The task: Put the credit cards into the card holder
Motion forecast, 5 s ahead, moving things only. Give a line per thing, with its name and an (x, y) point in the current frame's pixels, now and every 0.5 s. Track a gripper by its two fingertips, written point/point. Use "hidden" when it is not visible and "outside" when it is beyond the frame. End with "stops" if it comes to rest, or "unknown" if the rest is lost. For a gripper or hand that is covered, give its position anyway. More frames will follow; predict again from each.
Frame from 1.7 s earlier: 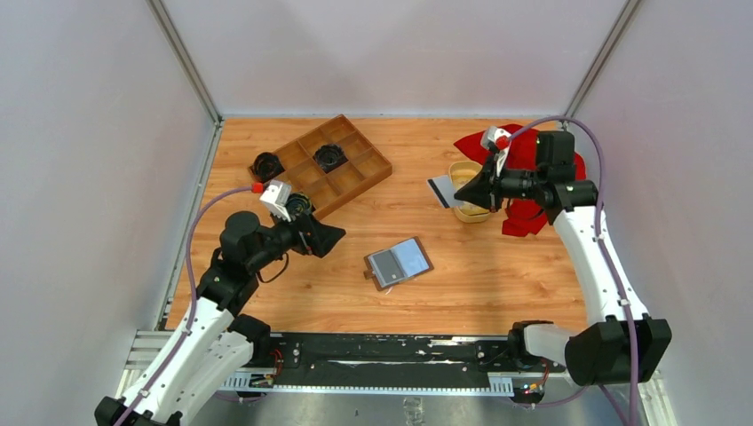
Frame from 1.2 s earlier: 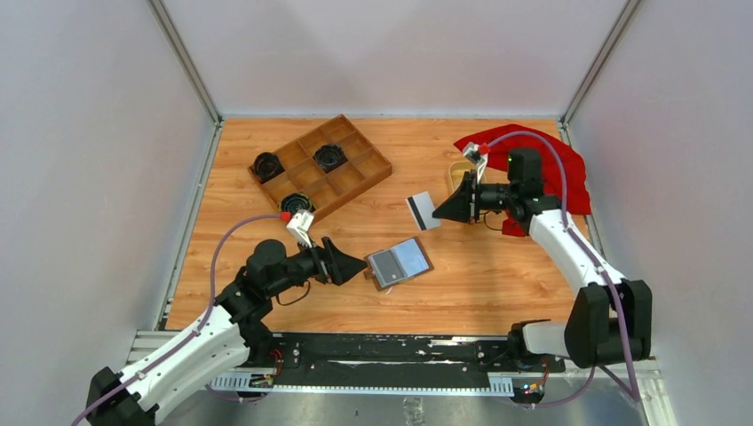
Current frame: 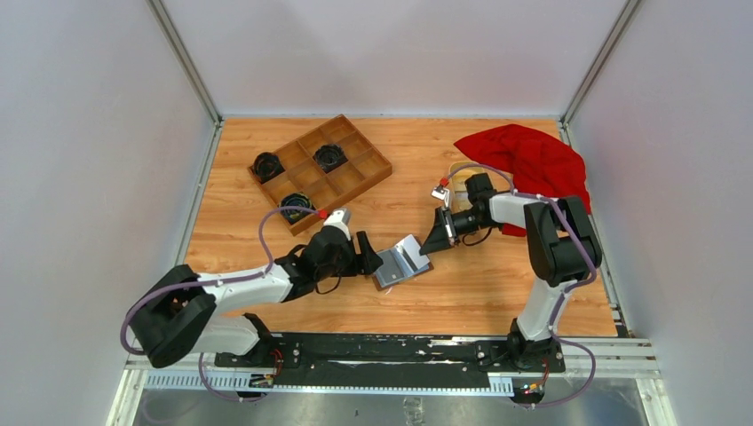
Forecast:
robot's left gripper: (361, 261)/(382, 260) (365, 263)/(384, 261) (370, 260)/(386, 259) (372, 259)/(387, 258) (372, 259)/(386, 258) (373, 259)/(386, 258) (375, 259)/(387, 259) (376, 260)/(388, 259) (366, 266)/(382, 265) (372, 276)/(388, 275) (382, 278)/(392, 278)

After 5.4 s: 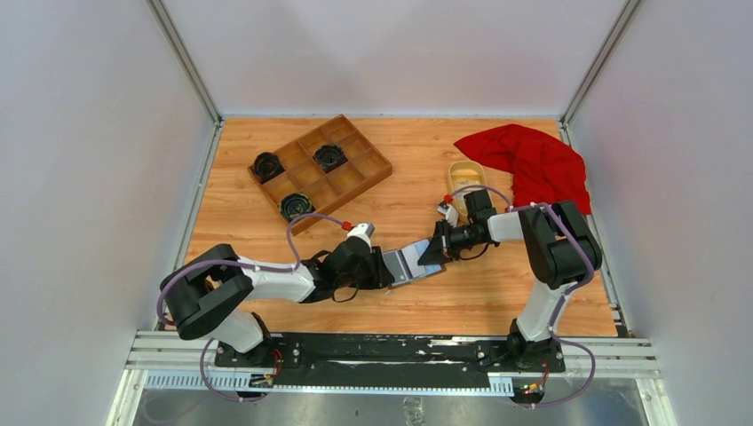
grey card with black stripe: (413, 262) (407, 265) (403, 265) (400, 266) stops
robot's right gripper: (418, 263)/(418, 263) (414, 267)/(414, 267) (408, 266)/(408, 266) (406, 264)/(409, 264) (400, 273)/(408, 268) (404, 273)/(411, 264) (407, 268)/(413, 257) (413, 254)/(413, 254) (409, 259)/(409, 259) stops

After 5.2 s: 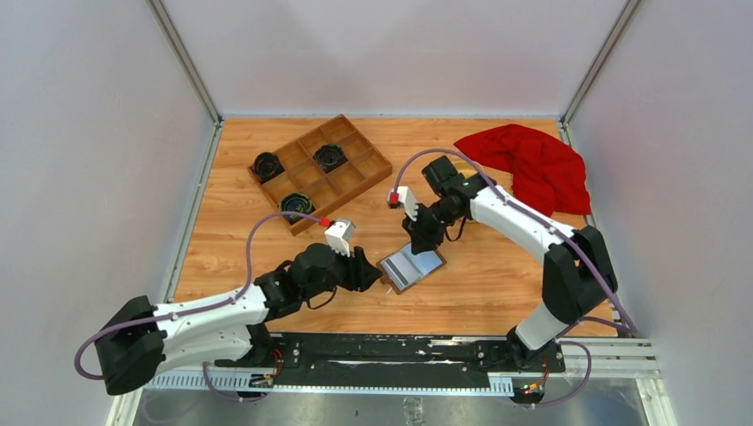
brown card holder: (412, 266) (411, 264) (411, 264) (413, 264) (414, 264) (409, 265) (403, 268) (398, 271) (394, 273) stops
grey card with black stripe: (400, 271) (399, 271) (399, 271) (401, 271) (403, 272) (399, 271) (393, 273) (387, 275) (384, 279) stops
robot's left gripper: (369, 267)/(381, 271) (348, 250)/(373, 262) (356, 258)/(380, 276) (377, 264)/(393, 282) (386, 271)/(395, 282) (386, 274)/(388, 276) (379, 276)/(381, 278) (374, 279)/(376, 281) (372, 277)/(373, 278) (352, 269)/(366, 277) (344, 255)/(366, 264)
robot's right gripper: (413, 252)/(414, 248) (431, 231)/(435, 214) (424, 245)/(428, 223) (425, 246)/(430, 227) (426, 247)/(430, 228) (425, 248)/(429, 231) (420, 259)/(424, 253) (415, 266)/(417, 263) (413, 266)/(417, 262) (419, 257)/(422, 251) (425, 246)/(428, 238)

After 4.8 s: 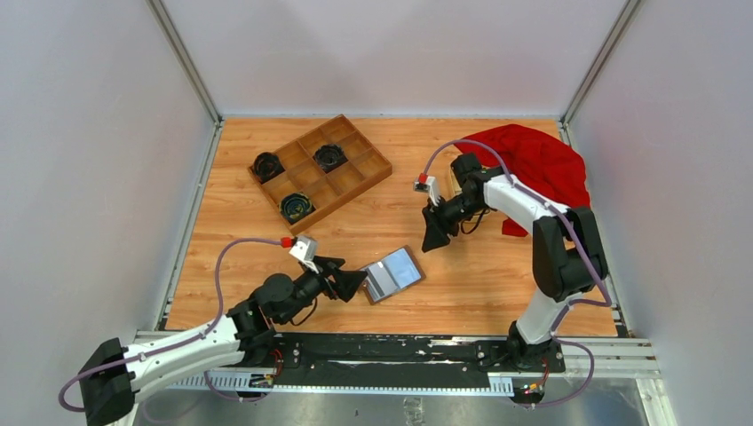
robot's left gripper: (345, 259)/(366, 270) (343, 227)/(367, 234) (319, 223)/(347, 240) (309, 222)/(338, 240) stops
robot's right gripper: (423, 249)/(426, 242) (436, 234)/(440, 227) (459, 214)/(467, 207) (467, 195)/(466, 177) (467, 196)/(461, 179) (469, 194)/(464, 177) (472, 185)/(470, 171) (473, 187)/(470, 169) (469, 187)/(467, 169) (468, 187)/(467, 170) (464, 176)/(464, 165)

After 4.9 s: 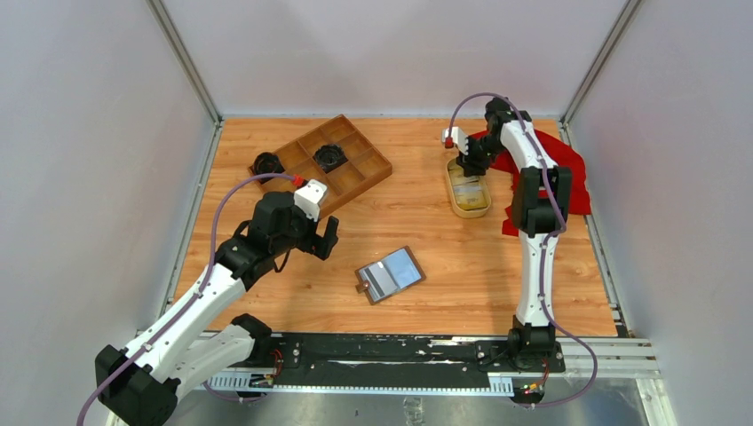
gold card: (466, 177) hidden hidden hidden hidden hidden (462, 159) (462, 159) (462, 159) hidden hidden
robot's right gripper: (464, 176)/(465, 166) (462, 184)/(461, 166) (460, 184)/(460, 166) (460, 176)/(460, 161) (460, 170)/(461, 159) (461, 159)/(463, 150) (463, 149)/(465, 143) (463, 150)/(466, 141) (463, 154)/(465, 141) (463, 169)/(465, 154) (462, 174)/(464, 155)

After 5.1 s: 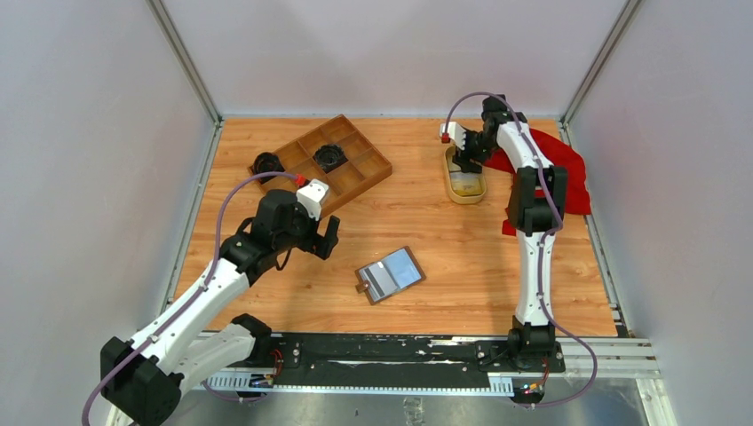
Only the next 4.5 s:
yellow oval tray: (465, 174) (463, 165) (462, 161) stops
gold card: hidden (460, 153) (460, 152) (460, 151) (460, 151) (460, 151) (459, 143) (460, 153) (454, 220) (445, 257)
robot's left gripper: (308, 223)/(337, 239) (308, 223)/(337, 239) (308, 223)/(337, 239) (307, 224)/(337, 240) (307, 225)/(337, 240) (307, 226)/(337, 241) (307, 226)/(336, 241) (312, 223)/(341, 241) (351, 238)/(365, 277) (385, 252)/(395, 293)
robot's right gripper: (462, 172)/(464, 154) (461, 158)/(464, 147) (462, 147)/(464, 141) (462, 141)/(463, 139) (460, 139)/(462, 136) (458, 141)/(459, 138) (462, 142)/(462, 142) (468, 146)/(468, 146) (459, 233)/(459, 233) (453, 260)/(453, 260)

